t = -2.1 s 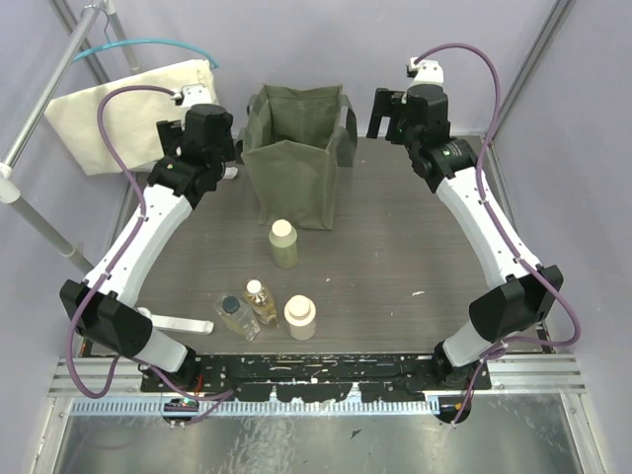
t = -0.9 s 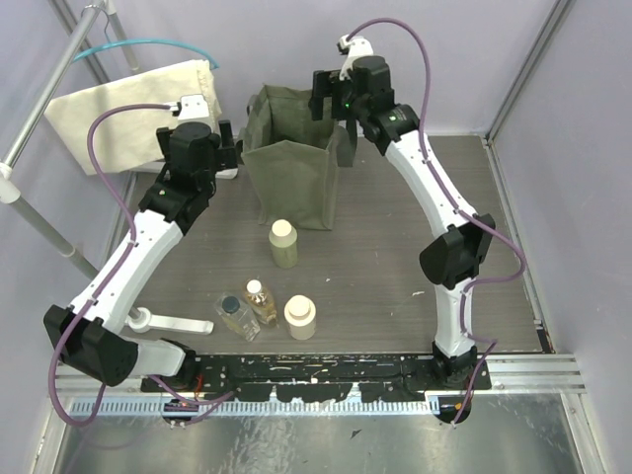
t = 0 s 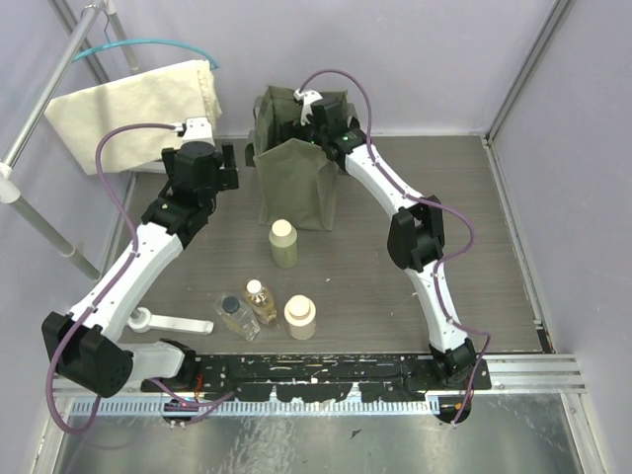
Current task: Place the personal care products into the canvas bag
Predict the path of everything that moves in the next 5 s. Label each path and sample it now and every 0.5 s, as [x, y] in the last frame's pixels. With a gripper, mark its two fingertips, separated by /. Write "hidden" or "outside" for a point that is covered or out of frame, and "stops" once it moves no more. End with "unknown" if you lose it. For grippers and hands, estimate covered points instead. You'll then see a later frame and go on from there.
olive canvas bag: [299, 156] [318, 167] [348, 187] [369, 205] stops
pale green bottle: [283, 245] [283, 245] [283, 245] [283, 245] [283, 245] [283, 245] [283, 245] [283, 245] [283, 247] [281, 245] [276, 190]
robot's left gripper: [188, 171]/[226, 166] [193, 169]/[230, 166] [208, 170]/[244, 168] [223, 166]/[259, 166] [241, 187]/[276, 192] [259, 207]/[291, 217] [262, 225]/[292, 236] [271, 235]/[299, 247] [272, 239]/[295, 249] [268, 234]/[291, 243] [255, 174]/[282, 181]
robot's right gripper: [282, 155]/[309, 146] [307, 190]/[334, 179] [350, 232]/[382, 220] [373, 227]/[408, 216] [379, 168]/[421, 159] [403, 147]/[445, 144] [402, 153]/[444, 151] [402, 157]/[443, 155] stops

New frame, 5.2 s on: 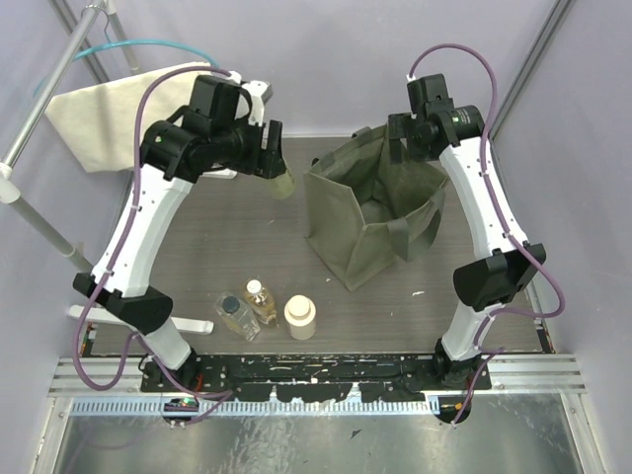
olive canvas bag: [371, 202] [366, 206] [353, 212] [331, 217] [325, 219] [322, 222] stops
pale green bottle: [275, 171] [289, 145] [299, 142] [303, 148] [309, 165] [317, 187] [319, 206] hidden hidden [320, 225] [321, 224]
robot's left gripper: [255, 160]/[282, 168] [270, 128]/[297, 136] [279, 124]/[304, 133] [284, 132]/[308, 141] [292, 153]/[315, 162] [313, 163]/[335, 178] [309, 186]/[330, 201] [314, 197]/[335, 210] [311, 210]/[332, 221] [309, 200]/[338, 213] [298, 154]/[332, 167]
robot's right gripper: [401, 160]/[440, 156] [395, 163]/[425, 161] [363, 176]/[364, 175] [335, 181]/[344, 179] [338, 168]/[376, 161] [379, 149]/[418, 145] [378, 149]/[417, 145] [382, 151]/[421, 148] [383, 157]/[421, 152] [379, 160]/[416, 155] [384, 159]/[423, 154]

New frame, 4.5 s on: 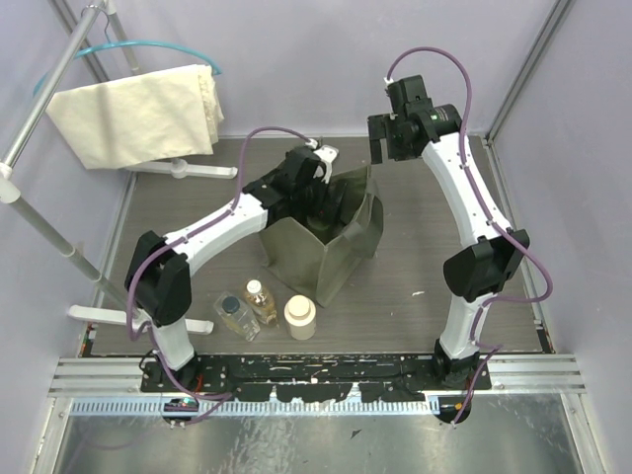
cream bottle: [300, 317] [300, 317] [300, 317] [300, 317] [300, 317] [300, 317] [300, 317] [300, 317] [300, 317] [314, 308] [319, 248]
robot's left gripper: [310, 199]/[338, 212] [295, 154]/[329, 167] [248, 185]/[282, 197] [262, 186]/[274, 191] [260, 182]/[272, 187] [257, 183]/[269, 189] [258, 181]/[270, 187] [258, 181]/[270, 187] [259, 182]/[271, 187] [260, 184]/[271, 189] [264, 185]/[273, 190]
robot's right gripper: [379, 160]/[416, 155] [385, 158]/[423, 154] [353, 173]/[393, 159] [317, 274]/[351, 244] [306, 333]/[332, 300] [299, 315]/[327, 287] [294, 325]/[317, 296] [291, 329]/[313, 302] [292, 327]/[311, 304] [304, 318]/[325, 296] [298, 266]/[329, 251]

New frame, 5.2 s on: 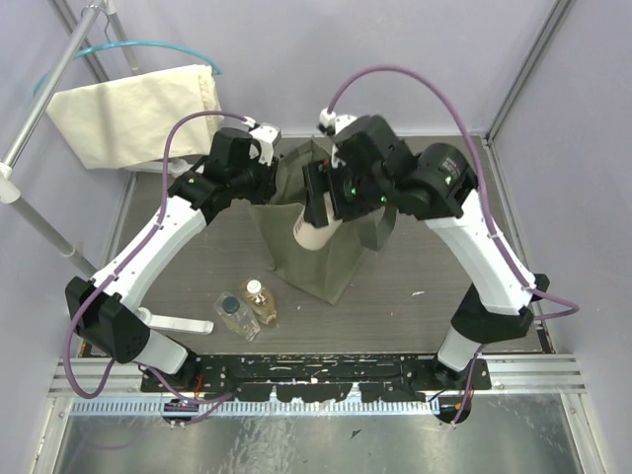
cream bottle: [322, 218] [329, 174] [345, 170] [351, 204] [352, 218] hidden hidden [347, 231] stops
robot's left gripper: [266, 185]/[275, 189] [266, 186]/[276, 189] [266, 186]/[275, 190] [265, 184]/[275, 188] [265, 183]/[275, 187] [265, 183]/[274, 187] [264, 182]/[275, 187] [260, 180]/[278, 188] [246, 163]/[280, 178] [220, 228]/[252, 245] [228, 272]/[265, 274]
robot's right gripper: [308, 216]/[340, 205] [317, 168]/[347, 163] [331, 164]/[360, 161] [336, 210]/[364, 203] [340, 231]/[366, 221] [339, 240]/[363, 229] [337, 243]/[364, 230] [328, 198]/[362, 185] [357, 147]/[396, 139] [368, 165]/[403, 158] [365, 151]/[401, 144]

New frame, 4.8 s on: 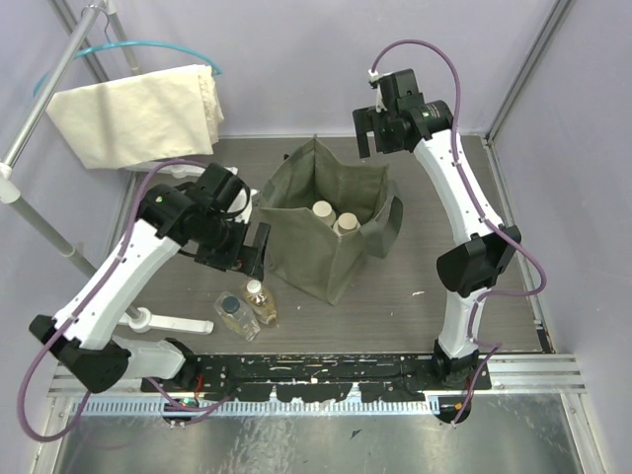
amber bottle with white cap: [261, 303] [261, 303] [261, 303] [261, 303] [262, 302] [267, 297] [269, 295] [263, 285] [257, 281] [259, 249] [269, 221]
robot's left gripper: [226, 269]/[261, 277] [217, 277]/[254, 262] [225, 281]/[257, 258] [235, 287]/[265, 263] [244, 298]/[272, 274] [257, 299]/[275, 282] [259, 296]/[275, 282] [254, 282]/[273, 274] [245, 282]/[266, 279] [245, 245]/[267, 246] [250, 211]/[270, 215]
robot's right gripper: [365, 152]/[401, 144] [365, 158]/[401, 151] [369, 162]/[405, 154] [373, 168]/[410, 160] [374, 172]/[410, 163] [377, 176]/[413, 167] [378, 177]/[415, 168] stops

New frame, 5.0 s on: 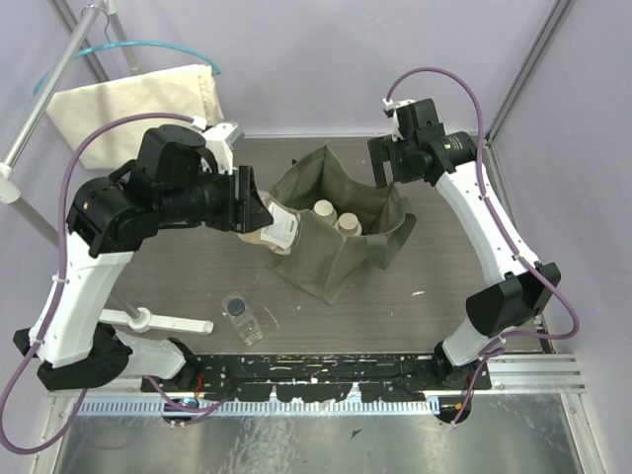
amber bottle with white cap: [269, 222] [285, 196] [296, 168] [295, 188] [293, 205] [290, 215] hidden hidden hidden [300, 237] hidden
robot's left gripper: [249, 213]/[270, 217] [265, 176]/[286, 183] [280, 144]/[300, 150] [288, 166]/[306, 171] [288, 188]/[305, 197] [278, 206]/[295, 216] [281, 219]/[297, 228] [287, 230]/[303, 237] [290, 235]/[306, 242] [282, 200]/[312, 214] [224, 204]/[263, 207]

